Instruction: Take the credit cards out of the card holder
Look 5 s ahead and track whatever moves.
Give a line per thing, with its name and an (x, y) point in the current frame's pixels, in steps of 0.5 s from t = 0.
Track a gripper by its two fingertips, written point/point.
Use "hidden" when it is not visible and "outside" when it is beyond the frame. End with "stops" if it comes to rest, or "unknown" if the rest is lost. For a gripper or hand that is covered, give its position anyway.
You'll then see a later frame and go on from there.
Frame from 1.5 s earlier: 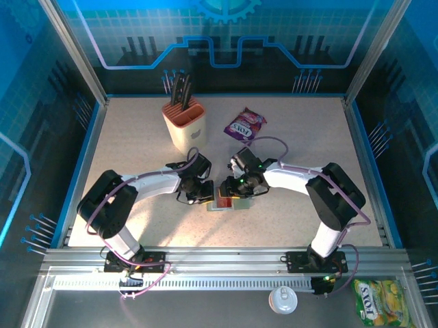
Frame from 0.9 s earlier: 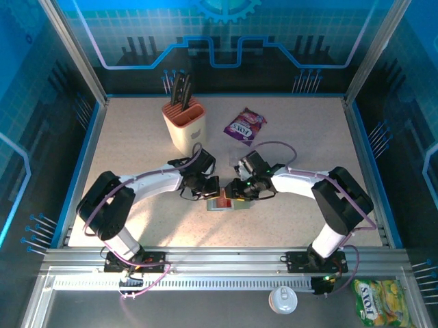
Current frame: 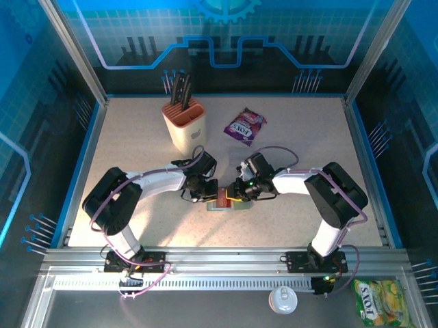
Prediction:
red credit card: (224, 197) (226, 196) (228, 195) (230, 195) (231, 195) (232, 195) (231, 195) (232, 190) (234, 182) (235, 175) (239, 164)
robot's left gripper: (215, 199)/(215, 199) (214, 199)/(215, 199) (214, 199)/(215, 199) (214, 199)/(214, 199) (214, 199)/(214, 199) (215, 199)/(215, 199) (215, 199)/(216, 199) (215, 199)/(216, 199) (214, 197)/(214, 197) (214, 189)/(216, 189) (210, 172)/(212, 172)
robot's right gripper: (227, 196)/(231, 198) (229, 197)/(231, 198) (232, 195)/(233, 196) (240, 195)/(240, 196) (238, 192)/(239, 192) (235, 193)/(236, 193) (234, 193)/(235, 193) (234, 194)/(234, 194) (232, 195)/(233, 195) (233, 183)/(233, 183) (243, 164)/(243, 164)

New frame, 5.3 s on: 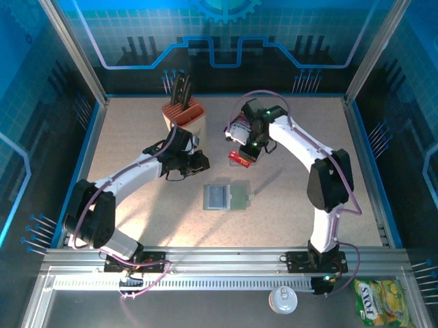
red credit card: (240, 159) (244, 143) (243, 151) (242, 159) (242, 159) (242, 159) (242, 159) (242, 159) (242, 159) hidden hidden
robot's left gripper: (207, 168)/(209, 167) (204, 167)/(206, 166) (203, 167)/(205, 166) (203, 167)/(205, 166) (202, 168)/(204, 167) (203, 169)/(205, 167) (203, 169)/(205, 168) (202, 171)/(204, 170) (203, 171)/(205, 170) (203, 177)/(206, 176) (205, 194)/(207, 194)
robot's right gripper: (243, 158)/(243, 158) (246, 143)/(246, 143) (246, 150)/(246, 150) (245, 158)/(245, 157) (244, 161)/(244, 158) (246, 156)/(247, 153) (240, 149)/(241, 147) (244, 155)/(244, 155) (242, 152)/(243, 151) (229, 173)/(231, 171) (224, 189)/(227, 189)

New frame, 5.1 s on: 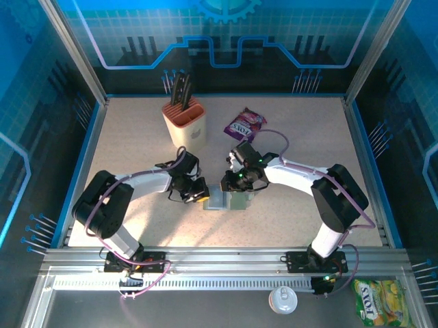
robot's left gripper: (207, 198)/(208, 197) (205, 197)/(206, 197) (204, 199)/(205, 199) (203, 200)/(204, 200) (203, 201)/(204, 200) (202, 201)/(203, 201) (201, 200)/(203, 200) (205, 196)/(208, 195) (211, 197)/(214, 195) stops
robot's right gripper: (223, 190)/(227, 190) (218, 191)/(224, 191) (217, 192)/(224, 194) (213, 194)/(221, 195) (213, 196)/(220, 198) (216, 198)/(224, 199) (218, 199)/(226, 200) (219, 199)/(226, 200) stops

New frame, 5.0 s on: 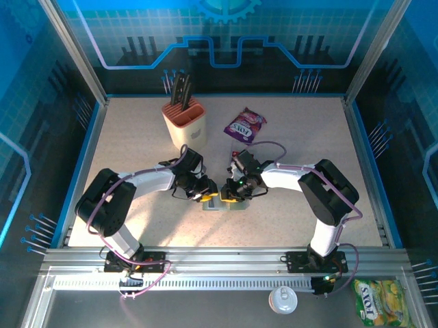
robot's left gripper: (211, 198)/(217, 195) (212, 198)/(217, 195) (214, 197)/(217, 195) (212, 197)/(217, 194) (213, 195)/(218, 192) (213, 196)/(219, 193) (215, 196)/(219, 193) (212, 196)/(220, 193) (215, 196)/(219, 194) (221, 190)/(226, 188) (233, 189)/(234, 189)
robot's right gripper: (223, 199)/(227, 200) (223, 200)/(226, 200) (224, 200)/(226, 201) (225, 200)/(227, 201) (225, 200)/(227, 201) (225, 200)/(227, 201) (225, 200)/(227, 201) (225, 200)/(227, 201) (225, 200)/(227, 201) (232, 191)/(234, 192) (246, 192)/(249, 193)

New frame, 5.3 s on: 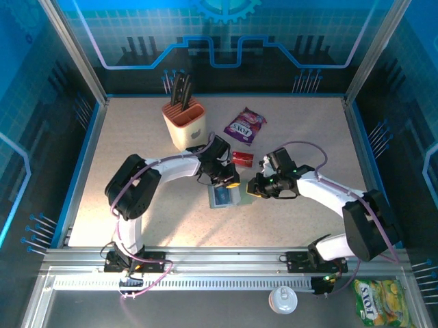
robot's left gripper: (237, 185)/(238, 184) (241, 192)/(244, 190) (238, 198)/(242, 196) (238, 199)/(241, 199) (237, 191)/(241, 190) (217, 190)/(221, 188) (211, 189)/(215, 187) (210, 193)/(213, 191) (212, 191)/(214, 190) stops
robot's right gripper: (248, 191)/(251, 192) (250, 192)/(253, 193) (249, 188)/(252, 190) (249, 189)/(253, 190) (245, 185)/(249, 186) (235, 188)/(239, 189) (227, 188)/(231, 189) stops

